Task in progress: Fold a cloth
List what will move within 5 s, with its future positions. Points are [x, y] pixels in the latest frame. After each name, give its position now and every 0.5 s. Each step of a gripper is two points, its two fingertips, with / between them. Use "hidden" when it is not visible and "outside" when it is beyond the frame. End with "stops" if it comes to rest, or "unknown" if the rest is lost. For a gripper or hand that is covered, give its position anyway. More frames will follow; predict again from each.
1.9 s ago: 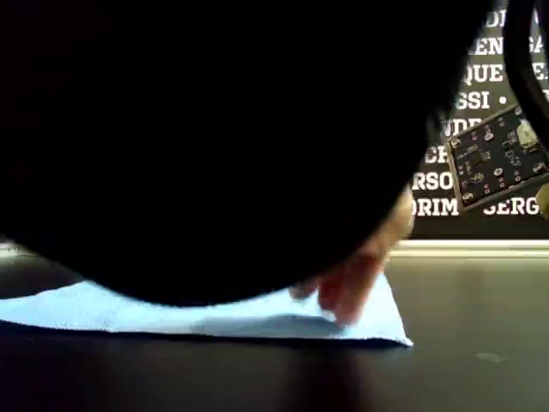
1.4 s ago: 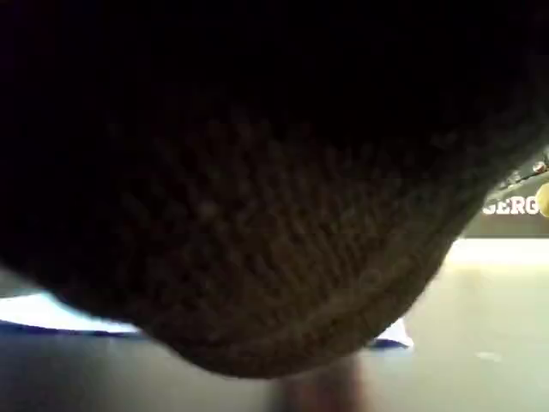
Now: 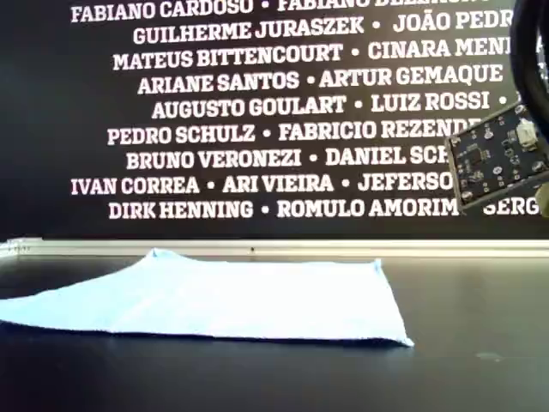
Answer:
left gripper: outside outside outside outside outside outside outside [0, 326]/[16, 287] [0, 325]/[12, 295] [1, 321]/[6, 306] [8, 321]/[15, 310]
right gripper: outside [495, 198]/[492, 174] [454, 199]/[449, 165] [423, 306]/[410, 273] [394, 350]/[377, 308] [394, 339]/[380, 302] [382, 336]/[368, 300] [371, 334]/[356, 300] [371, 334]/[360, 305] [371, 334]/[368, 321] [372, 335]/[370, 323]

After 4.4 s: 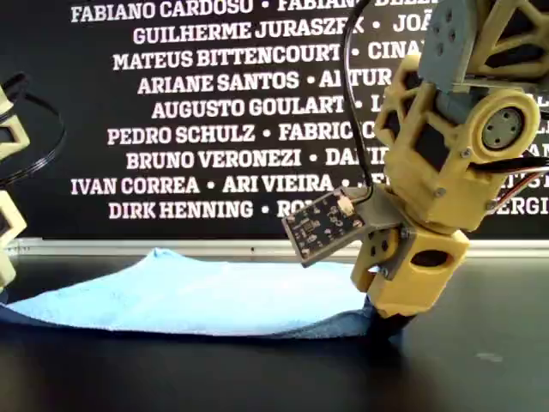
light blue cloth: [220, 300] [223, 300] [221, 302] [213, 309] [214, 302] [221, 279] [227, 273] [233, 268] [238, 263] stops
left gripper: [0, 321]/[4, 305] [7, 321]/[14, 310] [10, 320]/[17, 310] outside outside [35, 252]/[40, 246] [70, 251]/[75, 245] [105, 250]/[110, 244] [132, 249]/[138, 244] stops
right gripper: [371, 334]/[368, 320] [371, 334]/[368, 322] [380, 341]/[377, 328] [391, 350]/[387, 336] [389, 327]/[386, 314] [373, 239]/[371, 230] [365, 236]/[362, 228] [357, 233]/[354, 226] [352, 232]/[348, 226] [357, 238]/[353, 232] [357, 238]/[354, 232]

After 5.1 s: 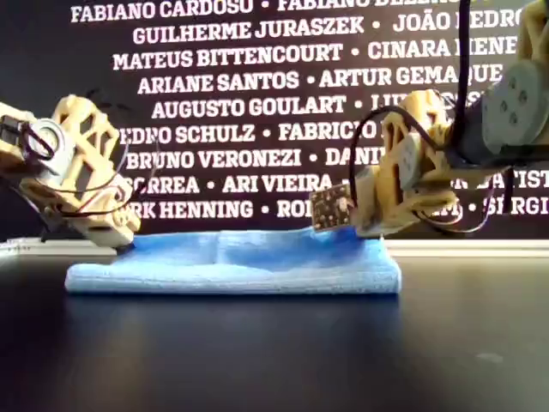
light blue cloth: [238, 263] [245, 269] [243, 272] [240, 276] stops
left gripper: [129, 251]/[134, 246] [130, 253]/[137, 244] [129, 256]/[139, 240] [103, 214]/[118, 186] [65, 142]/[82, 115] outside outside outside outside outside outside
right gripper: [357, 238]/[353, 232] [373, 237]/[368, 229] [370, 237]/[364, 224] [370, 209]/[362, 187] [380, 168]/[369, 141] outside outside [538, 232]/[530, 192] [522, 247]/[511, 204] [473, 277]/[459, 228] [420, 305]/[405, 254]

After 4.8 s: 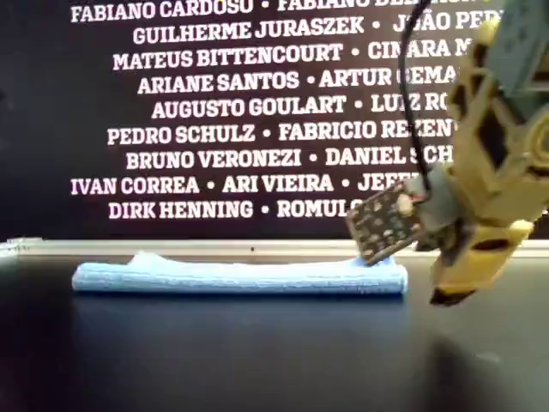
light blue cloth: [240, 276] [240, 276] [241, 276] [242, 276] [242, 276] [243, 276] [242, 280] [240, 286] [238, 292] [228, 298] [223, 300]
left gripper: outside [50, 302]/[78, 254] [84, 296]/[108, 249] [104, 293]/[125, 246] [104, 293]/[125, 250] [109, 291]/[121, 271] [98, 296]/[108, 282] [83, 302]/[92, 289] [69, 308]/[76, 296] [31, 315]/[40, 301] [16, 318]/[27, 303]
right gripper: [432, 302]/[417, 249] [401, 310]/[386, 263] [392, 302]/[377, 255] [385, 297]/[370, 250] [381, 296]/[368, 259] [375, 293]/[369, 276] [382, 297]/[378, 284] [393, 303]/[389, 290] [404, 309]/[400, 295] [397, 306]/[393, 293] [395, 306]/[392, 293]

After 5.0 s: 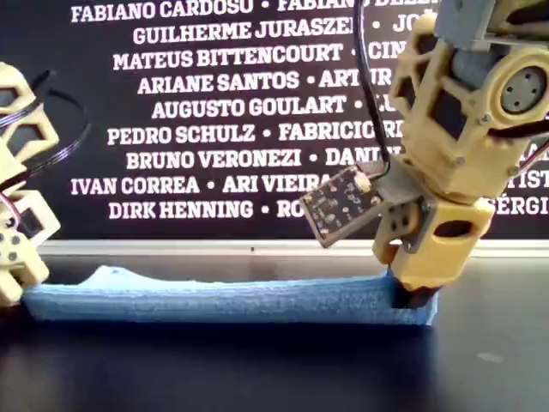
light blue cloth: [223, 300] [223, 303] [223, 306] [223, 306] [223, 306] [223, 306] [222, 306] [220, 305] [217, 304] [215, 291] [180, 289]
right gripper: [395, 306]/[392, 293] [418, 264]/[408, 229] [437, 239]/[422, 187] [444, 282]/[426, 231] [451, 326]/[429, 274] [439, 345]/[416, 297] [425, 340]/[410, 307] [413, 335]/[406, 316] [400, 325]/[395, 310] [339, 249]/[334, 239] [232, 229]/[225, 220]

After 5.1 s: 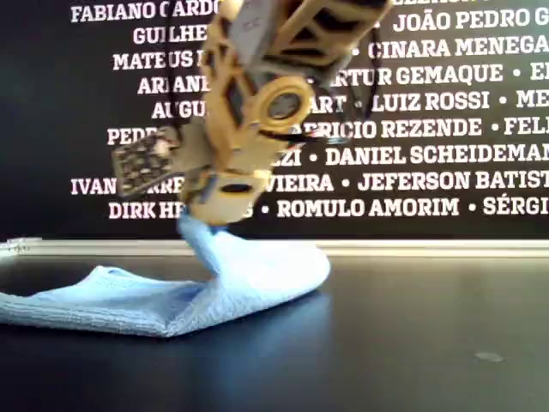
light blue cloth: [172, 290] [131, 293] [123, 299] [121, 297] stops
right gripper: [212, 233]/[205, 224] [96, 240]/[88, 232] [71, 282]/[64, 272] [114, 243]/[97, 226] [263, 129]/[250, 104] [401, 29]/[391, 4] [500, 48]/[496, 22] outside outside outside outside

